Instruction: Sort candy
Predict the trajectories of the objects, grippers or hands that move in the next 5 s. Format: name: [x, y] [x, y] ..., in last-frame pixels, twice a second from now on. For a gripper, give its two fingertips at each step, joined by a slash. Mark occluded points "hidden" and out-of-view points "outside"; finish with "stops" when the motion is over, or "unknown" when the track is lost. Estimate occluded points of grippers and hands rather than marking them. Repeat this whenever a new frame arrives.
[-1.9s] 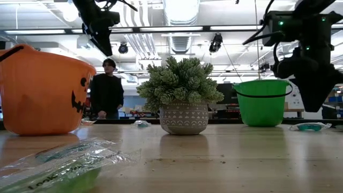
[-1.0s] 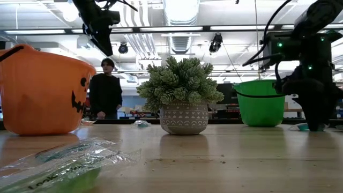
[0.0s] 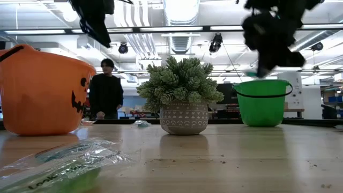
teal wrapped candy: [258, 73] [205, 40] [184, 28] [163, 16] [146, 7] [147, 8] [148, 9] [148, 10] hidden hidden hidden
robot's left gripper: [108, 48]/[108, 44] [125, 27]/[125, 18] [139, 4]/outside [143, 10]/outside [144, 11]/outside [147, 8]/outside [146, 3]/[146, 3] [146, 3]/[145, 3] [125, 2]/[125, 2] outside outside
robot's right gripper: [262, 71]/[263, 71] [208, 36]/[209, 36] [172, 12]/[172, 12] [156, 5]/[156, 5] [151, 6]/[151, 6] [150, 5]/[151, 6] [150, 4]/[151, 6] [148, 1]/[153, 9] [163, 2]/[167, 11] [179, 16]/[184, 23] [194, 27]/[197, 32]

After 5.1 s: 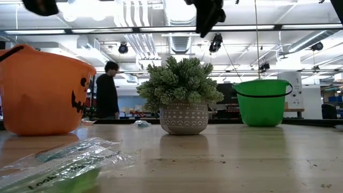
robot's left gripper: outside outside outside outside [3, 8]/outside [20, 13]/[18, 4] [28, 14]/[25, 6] [39, 15]/[37, 8] [39, 13]/[38, 5] [32, 12]/[30, 4] [31, 12]/[27, 4]
robot's right gripper: [199, 28]/[202, 34] [212, 30]/[214, 35] [215, 21]/[218, 27] [215, 22]/[217, 28] [186, 25]/[190, 30] [169, 54]/[173, 59] [159, 0]/[161, 15] outside outside outside outside

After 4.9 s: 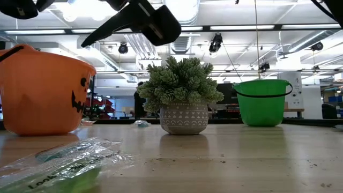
teal wrapped candy: [64, 154] [64, 154] [64, 154] [64, 154] [63, 154] [66, 149] [59, 143] hidden hidden hidden hidden
robot's left gripper: [31, 12]/[27, 4] [31, 12]/[27, 4] [31, 12]/[26, 4] [31, 12]/[26, 4] [31, 12]/[26, 4] [31, 12]/[26, 4] [31, 12]/[26, 4] [27, 11]/[22, 3] [30, 9]/[25, 1] [42, 4]/outside outside
robot's right gripper: outside [29, 15]/[75, 49] [52, 20]/[106, 51] [63, 41]/[112, 68] [62, 71]/[110, 95] [77, 95]/[102, 109] [77, 88]/[77, 88] outside outside outside outside

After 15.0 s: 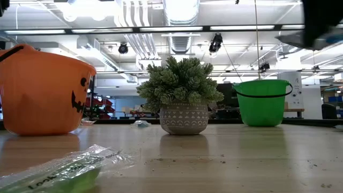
blue wrapped candy: [314, 40] [263, 36] [262, 49] [259, 69] [259, 78] hidden hidden hidden hidden hidden hidden
robot's left gripper: outside outside outside outside outside [71, 6]/[75, 6] [76, 29]/[82, 30] [81, 52]/[84, 54] [84, 71]/[86, 70] [80, 96]/[83, 95] [79, 105]/[84, 105]
robot's right gripper: [318, 21]/[319, 22] [264, 34]/[265, 35] [263, 50]/[263, 50] [262, 74]/[263, 74] [259, 82]/[262, 81] [253, 76]/[258, 76] [243, 66]/[248, 66] [244, 67]/[248, 67] [245, 68]/[249, 68] [242, 67]/[247, 69] [241, 67]/[246, 68]

